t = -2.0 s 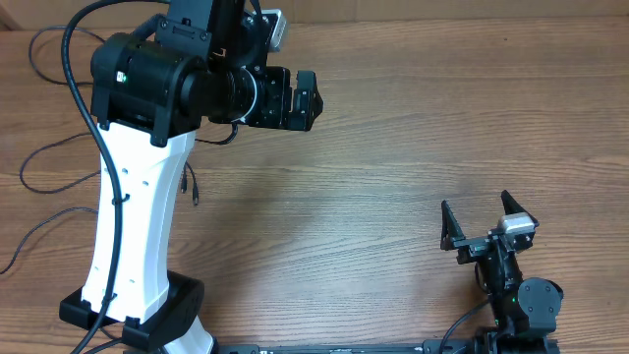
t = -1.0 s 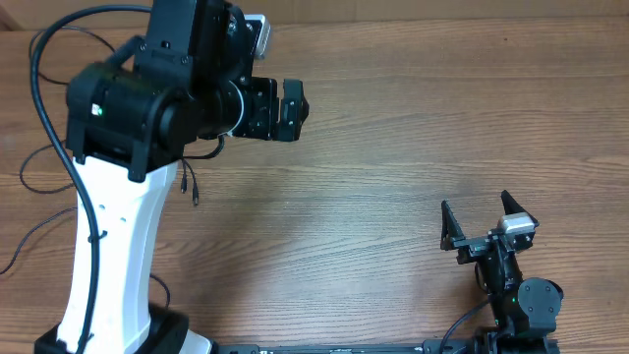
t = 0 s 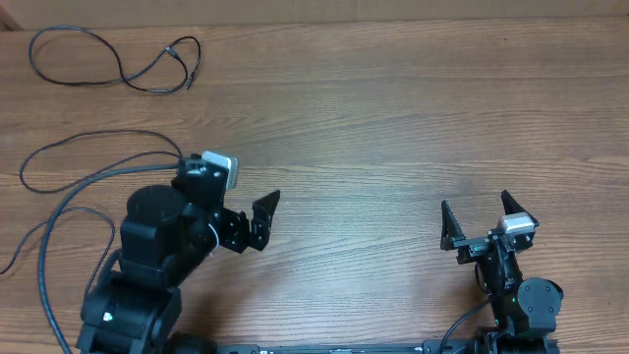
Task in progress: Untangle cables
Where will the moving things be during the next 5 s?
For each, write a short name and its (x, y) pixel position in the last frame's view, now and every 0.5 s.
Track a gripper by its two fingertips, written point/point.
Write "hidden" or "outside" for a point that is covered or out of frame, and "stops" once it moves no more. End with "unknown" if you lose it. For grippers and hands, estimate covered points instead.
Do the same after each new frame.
robot's left gripper: (224, 175)/(277, 193) (253, 177)/(297, 204) (225, 190)/(273, 213) (210, 195)/(260, 213) (190, 203)/(242, 213) (173, 208)/(225, 208) stops
robot's right gripper: (447, 202)/(500, 193) (447, 202)/(500, 193) (447, 202)/(500, 193) (447, 202)/(500, 193) (447, 202)/(500, 193) (447, 202)/(501, 193) (447, 202)/(500, 193) (447, 202)/(500, 193) (447, 202)/(500, 193) (455, 199)/(508, 195) (461, 197)/(513, 196)

